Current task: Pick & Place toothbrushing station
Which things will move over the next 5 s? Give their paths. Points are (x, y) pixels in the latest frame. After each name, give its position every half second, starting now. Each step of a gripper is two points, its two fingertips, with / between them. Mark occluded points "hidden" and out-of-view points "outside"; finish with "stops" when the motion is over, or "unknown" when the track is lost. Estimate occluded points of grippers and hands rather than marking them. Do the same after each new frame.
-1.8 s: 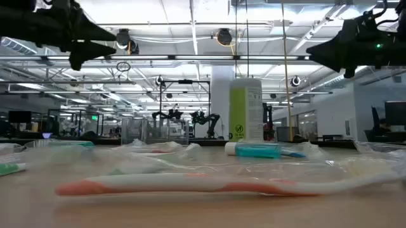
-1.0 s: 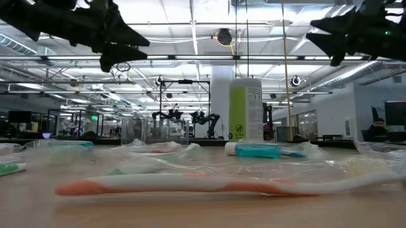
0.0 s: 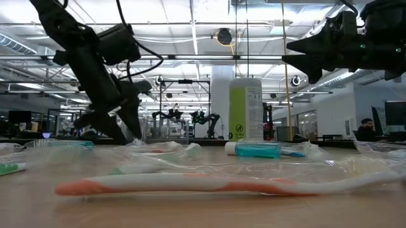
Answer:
wrapped white toothbrush: (112, 146) (111, 141) (111, 137) (113, 131) (125, 116) (138, 101) (137, 113) (137, 118) stops
robot's left gripper: (128, 145)/(142, 138) (130, 154)/(143, 148) (138, 150)/(142, 148) (165, 101)/(166, 100) (146, 59)/(147, 59) (146, 64)/(147, 64) (147, 89)/(149, 89) (149, 88)/(151, 88) (145, 80)/(154, 85) (99, 108)/(96, 105) (57, 143)/(52, 143)
robot's right gripper: (288, 45)/(284, 56) (287, 44)/(284, 55) (287, 44)/(284, 55) (287, 46)/(284, 57) (285, 50)/(284, 60) (285, 51)/(284, 60) stops

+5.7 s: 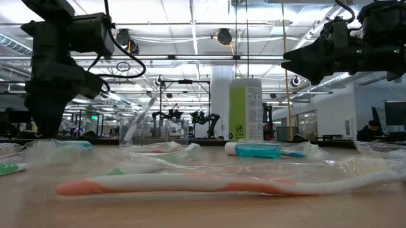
small blue mouthwash bottle: (72, 146) (72, 146) (75, 146) (88, 144) (123, 117) (158, 90) (162, 104) (151, 113) (152, 129) (154, 129) (156, 130)
robot's left gripper: (44, 140)/(48, 137) (31, 147)/(39, 143) (43, 158)/(51, 156) (60, 149)/(61, 149) (158, 59)/(157, 63) (159, 70)/(155, 75) (158, 89)/(151, 92) (151, 102)/(144, 104) (158, 102)/(146, 107) (167, 87)/(159, 93) (145, 52)/(146, 52)
robot's right gripper: (285, 54)/(284, 63) (285, 54)/(284, 63) (285, 54)/(284, 63) (285, 54)/(284, 63) (285, 54)/(284, 63) (285, 54)/(284, 62) (285, 54)/(284, 62) (285, 54)/(284, 62) (285, 54)/(284, 62) (285, 54)/(284, 62) (293, 17)/(286, 30)

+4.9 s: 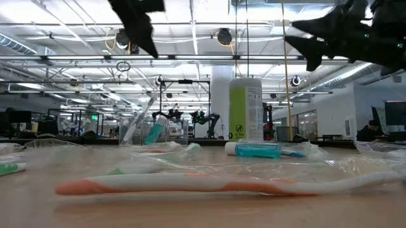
wrapped blue and white toothbrush: (271, 150) (271, 150) (271, 150) (275, 150) (273, 150) (273, 150) (255, 132) (219, 87) (183, 71) (174, 92) (168, 109)
robot's left gripper: (156, 55)/(157, 57) (134, 56)/(137, 54) (129, 88)/(131, 85) (131, 85)/(133, 83) (131, 85)/(133, 83) (131, 85)/(133, 83) (130, 85)/(132, 83) (136, 76)/(138, 74) (137, 75)/(139, 72) (137, 75)/(138, 72) (138, 71)/(140, 69)
robot's right gripper: (293, 23)/(287, 35) (260, 28)/(259, 37) (237, 102)/(241, 105) (245, 137)/(251, 140) (235, 129)/(241, 133) (239, 148)/(245, 150) (235, 143)/(237, 143) (199, 50)/(200, 52) (173, 33)/(175, 34) (171, 70)/(172, 71) (172, 72)/(176, 74)

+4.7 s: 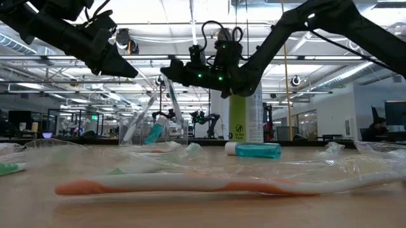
wrapped blue and white toothbrush: (173, 99) (167, 114) (167, 118) stops
wrapped orange and white toothbrush: (5, 149) (5, 149) (5, 149) (5, 149) (5, 149) (5, 149) (17, 143) (75, 111) (123, 88) (129, 100) (135, 122)
robot's left gripper: (137, 74)/(138, 72) (138, 71)/(140, 69) (137, 73)/(139, 71) (130, 86)/(131, 79) (113, 67)/(114, 57) outside/(9, 117) outside (3, 159)/(5, 159) (134, 56)/(134, 55) (136, 80)/(137, 80) (144, 111)/(147, 113)
robot's right gripper: (171, 70)/(173, 70) (171, 72)/(177, 75) (165, 54)/(170, 59) (205, 77)/(207, 76) (234, 55)/(234, 58) (238, 43)/(238, 45) stops

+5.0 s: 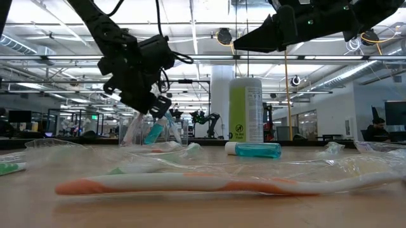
wrapped white toothbrush: (138, 122) (138, 122) (139, 123) (138, 122) (136, 121) (138, 121) (138, 121) (138, 121) (130, 118) stops
robot's left gripper: (144, 111)/(147, 113) (151, 112)/(154, 114) (151, 111)/(154, 113) (148, 116)/(151, 118) (148, 109)/(151, 110) (152, 111)/(155, 111) (156, 105)/(159, 105) (148, 110)/(152, 110) (135, 104)/(151, 107) (142, 104)/(156, 105) (161, 97)/(162, 97)

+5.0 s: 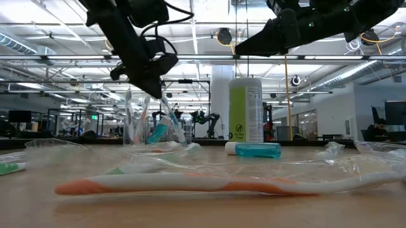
small blue mouthwash bottle: (253, 150) (253, 150) (253, 150) (253, 150) (253, 150) (254, 150) (256, 150) (259, 150) stops
robot's left gripper: (161, 97)/(162, 97) (190, 76)/(191, 75) (211, 46)/(212, 44) (213, 33)/(213, 30) (226, 65)/(226, 62) (236, 130)/(236, 131) (235, 147)/(233, 148) (243, 136)/(242, 136) (245, 141)/(242, 144) (244, 141)/(241, 142) (244, 155)/(241, 156)
robot's right gripper: (240, 49)/(240, 52) (240, 49)/(240, 52) (240, 49)/(240, 52) (240, 51)/(241, 56) (263, 47)/(263, 53) (267, 47)/(266, 53) stops

